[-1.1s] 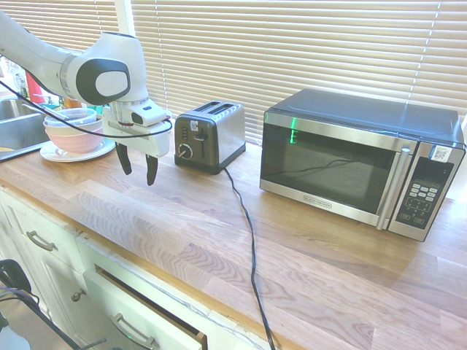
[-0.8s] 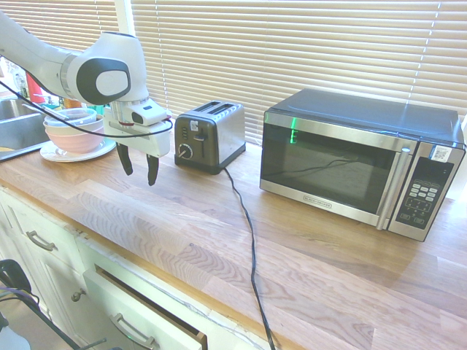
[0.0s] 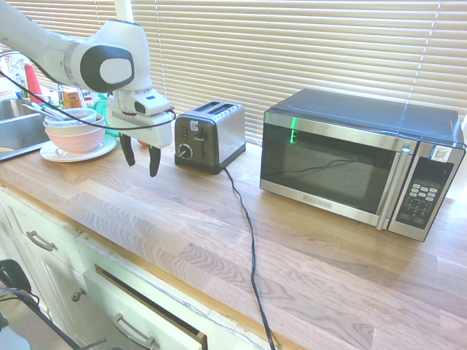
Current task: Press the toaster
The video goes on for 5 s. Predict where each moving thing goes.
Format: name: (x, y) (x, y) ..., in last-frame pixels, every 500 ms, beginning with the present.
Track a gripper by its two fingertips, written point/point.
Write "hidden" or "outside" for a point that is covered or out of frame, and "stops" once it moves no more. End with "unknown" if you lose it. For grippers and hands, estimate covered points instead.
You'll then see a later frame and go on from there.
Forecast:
toaster lever: (198, 139) (198, 139) (198, 139) (198, 139) (198, 139) (198, 139) (198, 139) (198, 139) (198, 141) (198, 145) (199, 150)
gripper: (154, 173)/(134, 163) (187, 142)/(165, 134) (197, 125)/(175, 118) (213, 125)/(190, 119) (214, 122)/(192, 117) (213, 121)/(194, 116) (202, 123)/(194, 121) (202, 129)/(201, 128) (201, 131)/(201, 131) (200, 135)/(200, 135) (205, 146)/(205, 146)

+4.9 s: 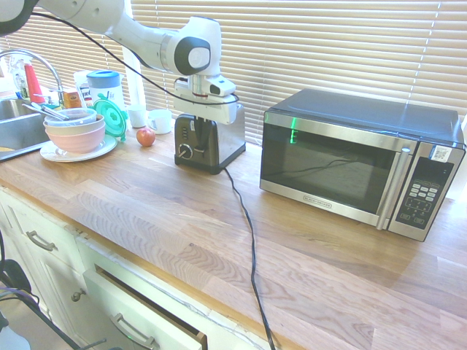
gripper: (203, 144)/(203, 144) (205, 145)/(205, 145) (203, 145)/(203, 145) (201, 147)/(201, 147) (198, 149)/(198, 149) (198, 149)/(198, 149) (201, 144)/(201, 144) (213, 135)/(213, 135) (158, 179)/(158, 179) (145, 165)/(145, 165) (158, 159)/(158, 159)

